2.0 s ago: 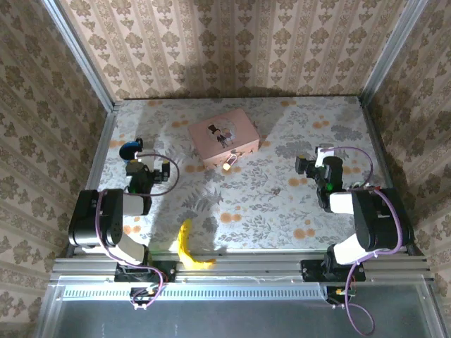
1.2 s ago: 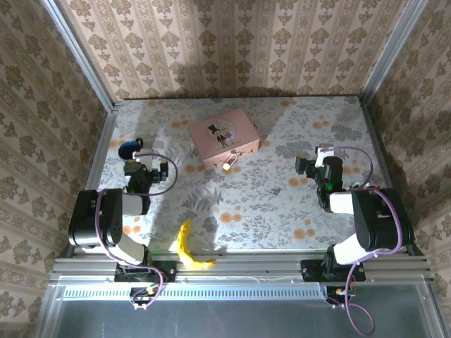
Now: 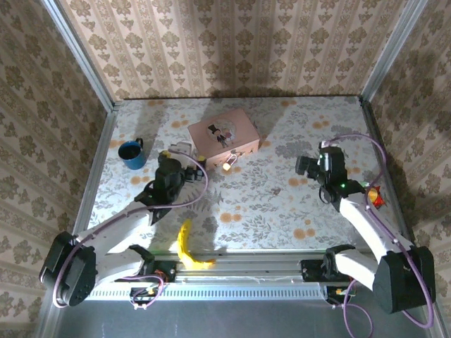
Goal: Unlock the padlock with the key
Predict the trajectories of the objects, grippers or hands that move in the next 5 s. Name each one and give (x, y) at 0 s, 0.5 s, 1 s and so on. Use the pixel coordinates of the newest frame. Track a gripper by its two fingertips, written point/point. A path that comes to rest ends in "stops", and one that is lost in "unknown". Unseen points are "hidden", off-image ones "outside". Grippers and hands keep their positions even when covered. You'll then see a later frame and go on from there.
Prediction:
robot's left gripper: (173, 152)/(199, 157) (180, 156)/(206, 158) (176, 159)/(202, 160) (177, 160)/(203, 160) (177, 160)/(203, 160) (178, 160)/(203, 160) (177, 161)/(203, 161) (183, 160)/(207, 161) (185, 162)/(210, 164) stops
robot's right gripper: (303, 160)/(329, 164) (289, 186)/(308, 188) (276, 190)/(289, 192) (273, 195)/(282, 196) (271, 191)/(276, 192) (271, 195)/(277, 196) (275, 197)/(276, 197) (271, 191)/(271, 191) (268, 194)/(277, 195) (265, 196)/(273, 197) (255, 187)/(263, 188)

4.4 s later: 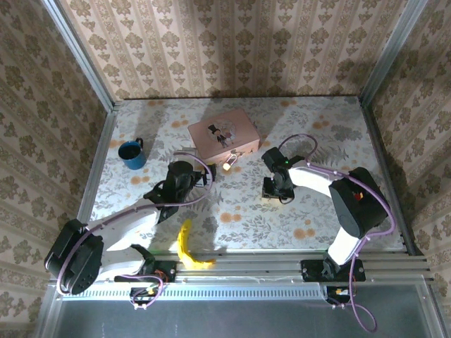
robot's left gripper: (185, 162)/(210, 164) (185, 162)/(210, 164) (187, 161)/(211, 163) (188, 161)/(213, 163) (189, 161)/(213, 162) (189, 160)/(213, 162) (182, 156)/(205, 155) (190, 150)/(208, 153) (200, 152)/(213, 156) (220, 156)/(228, 162) (233, 163)/(237, 168)
robot's right gripper: (266, 197)/(275, 198) (253, 189)/(260, 190) (265, 188)/(273, 187) (266, 191)/(274, 190) (268, 191)/(272, 190) (269, 190)/(270, 190) (259, 188)/(260, 188) (240, 178)/(241, 178) (237, 175)/(237, 174) stops

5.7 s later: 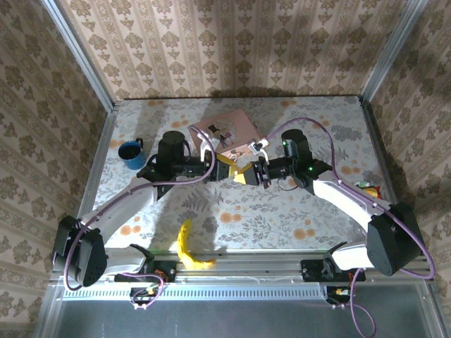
small metal key: (236, 173) (236, 173) (236, 173) hidden hidden hidden hidden hidden (218, 161) (224, 160) (231, 158)
robot's left gripper: (234, 165)/(236, 169) (236, 167)/(237, 170) (237, 170)/(238, 171) (229, 164)/(229, 164) (207, 152)/(208, 152) (193, 157)/(193, 157) (193, 159)/(193, 159) (204, 160)/(204, 160) (214, 149)/(215, 149) (223, 146)/(224, 146) (230, 149)/(231, 149)
robot's right gripper: (236, 178)/(236, 178) (236, 178)/(236, 178) (236, 178)/(236, 178) (234, 176)/(236, 172) (234, 169)/(240, 165) (239, 162)/(247, 160) (238, 161)/(247, 159) (243, 161)/(248, 161) (251, 157)/(257, 156) (251, 156)/(256, 155) (240, 157)/(242, 155)

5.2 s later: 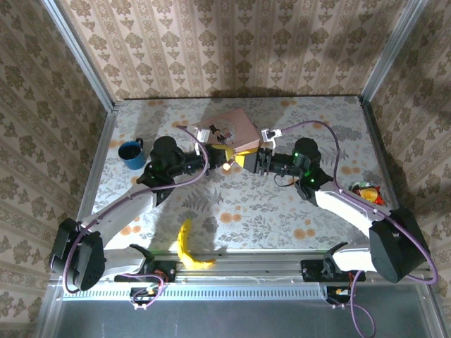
robot's right gripper: (236, 159)/(238, 156) (233, 162)/(235, 159) (233, 160)/(233, 159) (233, 161)/(233, 161) (236, 163)/(236, 162) (237, 165)/(237, 165) (234, 166)/(237, 164) (230, 160)/(232, 159) stops

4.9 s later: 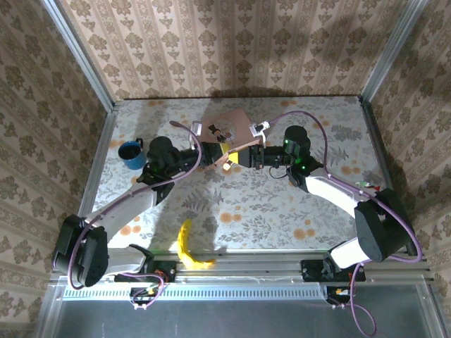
small metal key: (228, 154) (227, 154) (227, 154) (227, 153) (232, 155) (244, 159) (256, 161) (263, 165) (270, 170) stops
robot's left gripper: (228, 146)/(229, 146) (229, 146)/(229, 146) (228, 147)/(228, 147) (228, 147)/(228, 147) (217, 145)/(225, 144) (196, 151)/(213, 148) (207, 153)/(227, 153) (226, 163)/(246, 168) (215, 167)/(237, 171) (215, 165)/(235, 168) (219, 164)/(232, 165)
robot's right gripper: (229, 158)/(230, 157) (229, 158)/(230, 157) (229, 157)/(229, 157) (229, 156)/(229, 156) (231, 159)/(231, 159) (248, 162)/(248, 162) (260, 165)/(260, 165) (270, 171)/(271, 171) stops

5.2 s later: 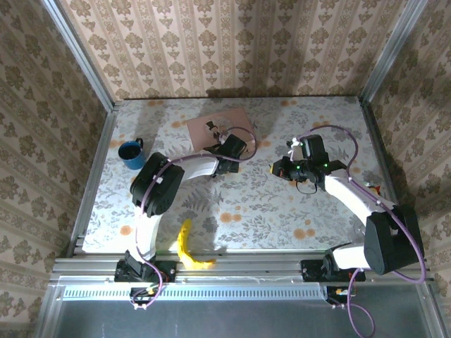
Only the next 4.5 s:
small metal key: (271, 166) (269, 166) (268, 175) (262, 180) (255, 183) (251, 182) (247, 179) stops
robot's left gripper: (221, 162)/(232, 163) (224, 162)/(231, 163) (228, 164)/(235, 164) (234, 170)/(240, 168) (238, 170)/(244, 167) stops
robot's right gripper: (272, 170)/(272, 170) (272, 170)/(272, 170) (271, 178)/(271, 179) (259, 192)/(259, 192) (254, 190)/(254, 190) (253, 184)/(254, 184) (248, 181)/(249, 181) stops

